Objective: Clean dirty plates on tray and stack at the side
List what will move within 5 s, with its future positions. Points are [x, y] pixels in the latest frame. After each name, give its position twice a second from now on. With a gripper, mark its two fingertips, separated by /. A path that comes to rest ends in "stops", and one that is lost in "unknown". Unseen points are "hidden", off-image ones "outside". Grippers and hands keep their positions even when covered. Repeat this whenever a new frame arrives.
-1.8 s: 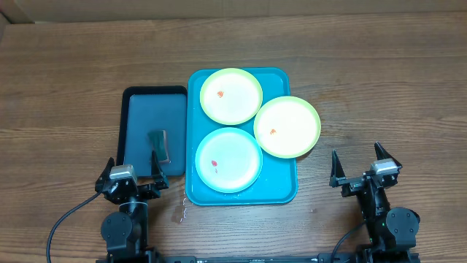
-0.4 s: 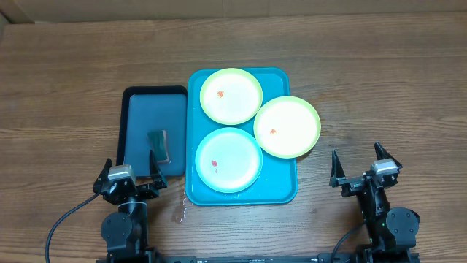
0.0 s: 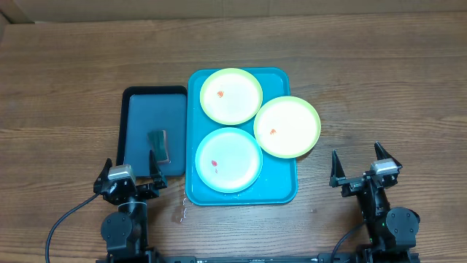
robot's left gripper: [112, 160]/[150, 152] [112, 160]/[150, 152] [116, 158]/[155, 153] [116, 156]/[159, 155] [109, 150]/[154, 149] [131, 150]/[169, 145] [157, 156]/[157, 156] [156, 160]/[157, 160] [149, 158]/[162, 155] [146, 157]/[165, 153] [147, 156]/[165, 151]

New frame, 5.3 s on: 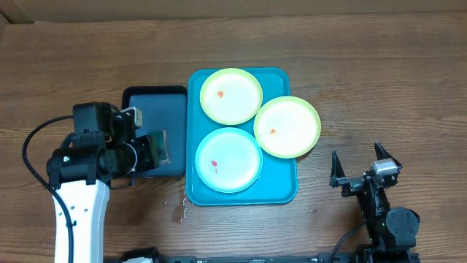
robot's left gripper: [152, 155]/[162, 152] [152, 153]/[152, 153] [152, 152]/[152, 152] [173, 161]/[188, 158] [164, 162]/[187, 158] [159, 161]/[192, 156] [158, 160]/[194, 155] [158, 159]/[194, 154] stops
robot's right gripper: [334, 151]/[374, 144] [334, 151]/[374, 144] [334, 151]/[374, 144] [334, 151]/[374, 144] [329, 153]/[368, 141] [328, 155]/[365, 141] [338, 138]/[377, 129] [330, 139]/[344, 138] [330, 155]/[333, 156] [315, 158]/[332, 161] [284, 163]/[302, 163]

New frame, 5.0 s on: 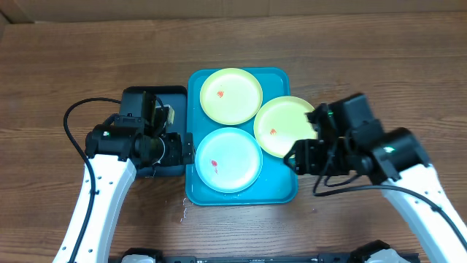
robot's right gripper: [284, 163]/[302, 163] [263, 176]/[283, 175] [262, 179]/[282, 178] [260, 180]/[279, 180] [257, 173]/[275, 174] [257, 168]/[273, 171] [256, 163]/[270, 166] [257, 162]/[266, 164] [259, 160]/[263, 161] stops

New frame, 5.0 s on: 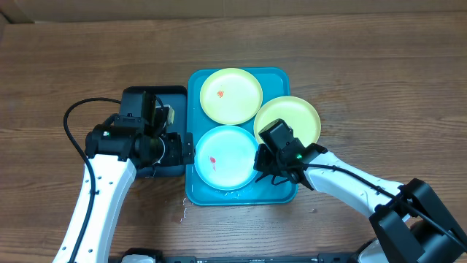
robot's left gripper: [158, 156]/[194, 152] [159, 142]/[195, 138] [168, 144]/[168, 144] [155, 132]/[165, 129] [142, 139]/[159, 133] [151, 148]/[163, 143] [153, 148]/[161, 144] [158, 145]/[158, 145] [158, 135]/[158, 135] [155, 136]/[168, 133] [155, 142]/[167, 140]

